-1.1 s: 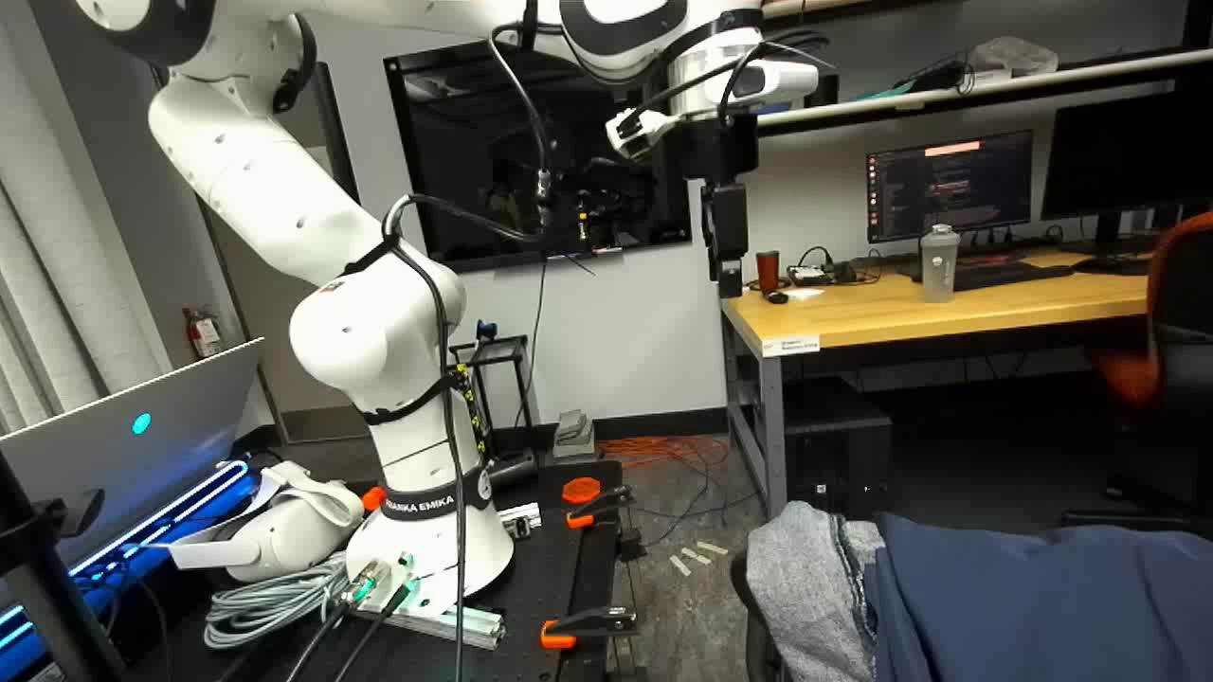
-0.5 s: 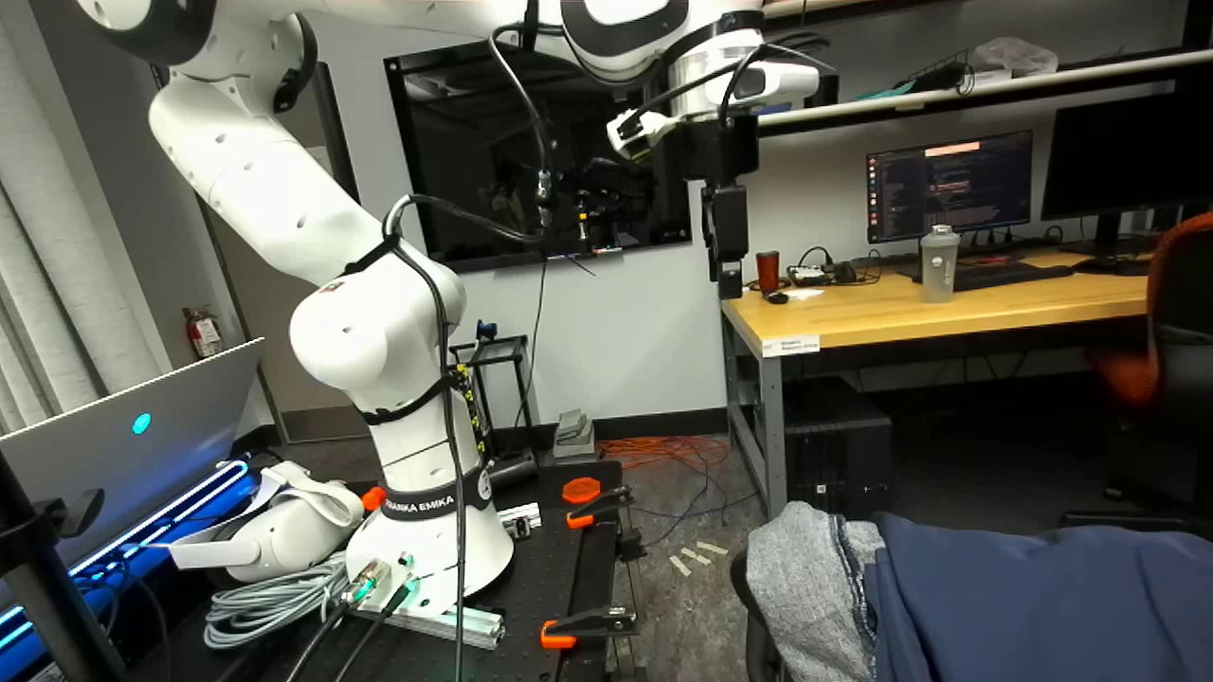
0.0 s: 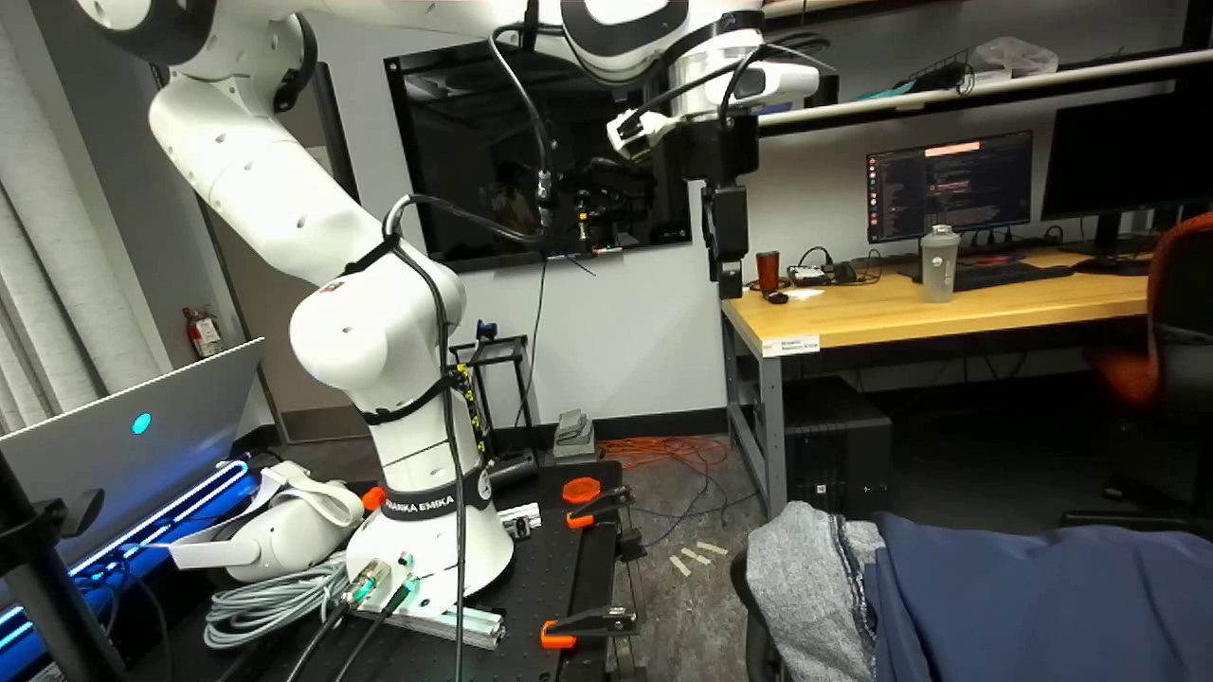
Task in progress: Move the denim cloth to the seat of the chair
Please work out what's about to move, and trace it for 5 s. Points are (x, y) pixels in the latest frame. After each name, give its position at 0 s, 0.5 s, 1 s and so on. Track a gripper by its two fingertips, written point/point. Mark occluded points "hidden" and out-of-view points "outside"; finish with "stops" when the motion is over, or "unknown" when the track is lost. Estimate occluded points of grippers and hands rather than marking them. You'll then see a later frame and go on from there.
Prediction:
gripper: (732, 296)/(721, 281) (732, 297)/(722, 282) (756, 304)/(749, 284) (818, 320)/(821, 290) (837, 316)/(843, 280) (833, 377)/(865, 333) (854, 459)/(920, 405) (861, 518)/(967, 457) (885, 660)/(1065, 595) (929, 670)/(1099, 618) (908, 665)/(1055, 622)

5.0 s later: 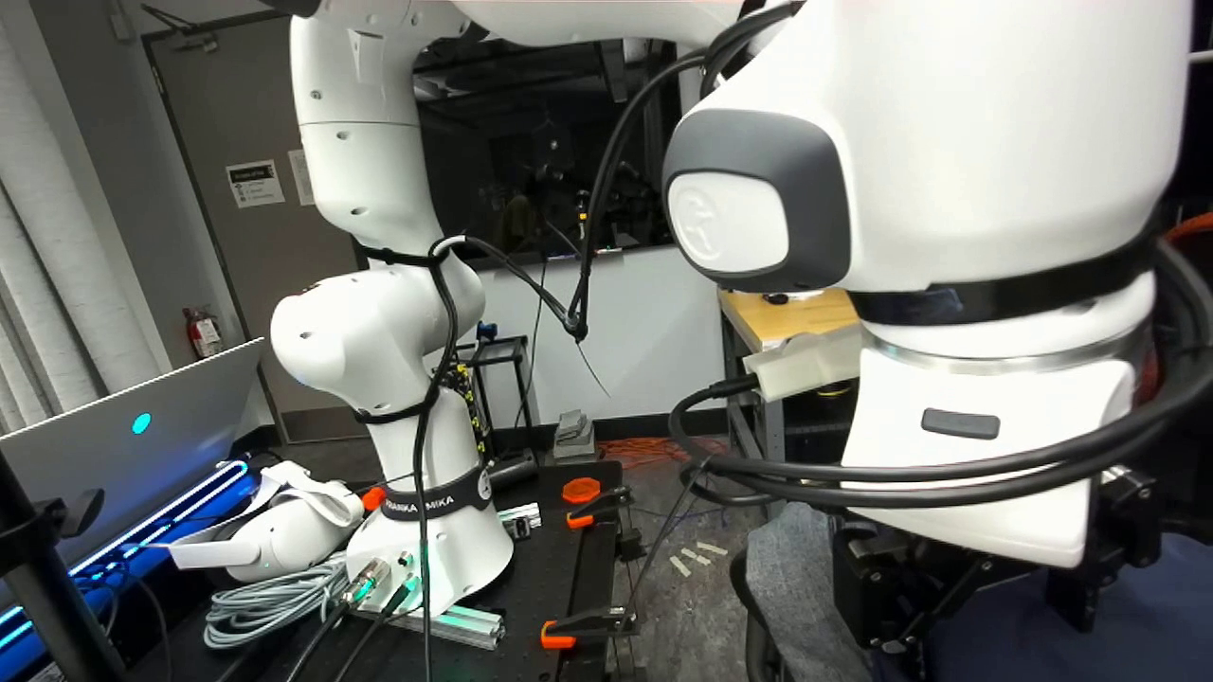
blue and grey denim cloth: (1004, 618) (1004, 615) (1005, 600) (1025, 504) (1050, 387) (1050, 332) (1042, 360) hidden (986, 635) stops
gripper: (908, 665)/(1055, 622) (951, 657)/(1020, 635) (1023, 584)/(1039, 576) (1056, 325)/(1062, 317) (1106, 91)/(1106, 87) (1069, 32)/(1066, 31) (1039, 117)/(1036, 115) (1029, 158)/(1004, 154) (1061, 162)/(1017, 159) (1019, 294)/(977, 273) (951, 379)/(913, 354)

